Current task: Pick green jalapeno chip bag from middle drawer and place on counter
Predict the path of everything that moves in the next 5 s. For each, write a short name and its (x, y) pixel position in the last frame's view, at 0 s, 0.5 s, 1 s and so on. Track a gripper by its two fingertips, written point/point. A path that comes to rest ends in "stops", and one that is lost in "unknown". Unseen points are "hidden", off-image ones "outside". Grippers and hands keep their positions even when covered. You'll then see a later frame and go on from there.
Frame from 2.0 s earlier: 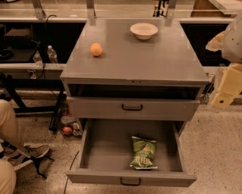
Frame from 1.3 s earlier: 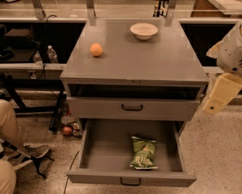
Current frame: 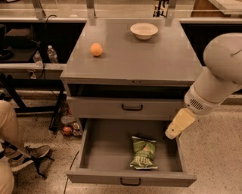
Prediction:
robot gripper: (168, 137)/(190, 98) (161, 140)/(189, 109) (155, 140)/(187, 116) (150, 140)/(184, 123) (142, 140)/(179, 132) (138, 142)/(177, 138) (138, 141)/(175, 140) (136, 143)/(172, 143) (135, 144)/(169, 145) (133, 145)/(166, 148) (130, 147)/(163, 150)

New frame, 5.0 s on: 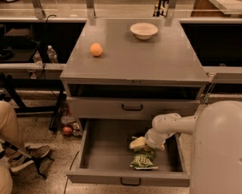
green jalapeno chip bag: (144, 153) (144, 153) (144, 153) (149, 153) (162, 150) (173, 149) (175, 149) (185, 143) (197, 136) (201, 127) (200, 107)
robot gripper: (130, 147)/(163, 150) (131, 150)/(160, 152) (139, 153)/(154, 154) (145, 150)/(157, 152) (157, 147)/(168, 148) (168, 144)/(177, 145) (170, 144)/(178, 145) (179, 138)/(187, 138) (192, 131)/(198, 130) (196, 122)/(202, 121) (195, 103)/(201, 102)

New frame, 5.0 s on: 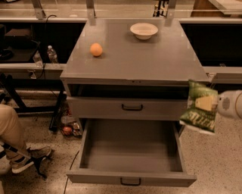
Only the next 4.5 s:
green jalapeno chip bag: (200, 107) (193, 85) (191, 72) (189, 64) (185, 53) (176, 50) (169, 47) (164, 44) (162, 44) (161, 47)
robot gripper: (195, 103)/(201, 102) (188, 82)/(194, 82) (185, 70)/(191, 70) (184, 62)/(190, 62) (180, 52)/(186, 53) (170, 48)/(178, 48) (163, 44)/(172, 45) (159, 40)/(167, 41) (153, 37)/(173, 37) (147, 34)/(183, 32)

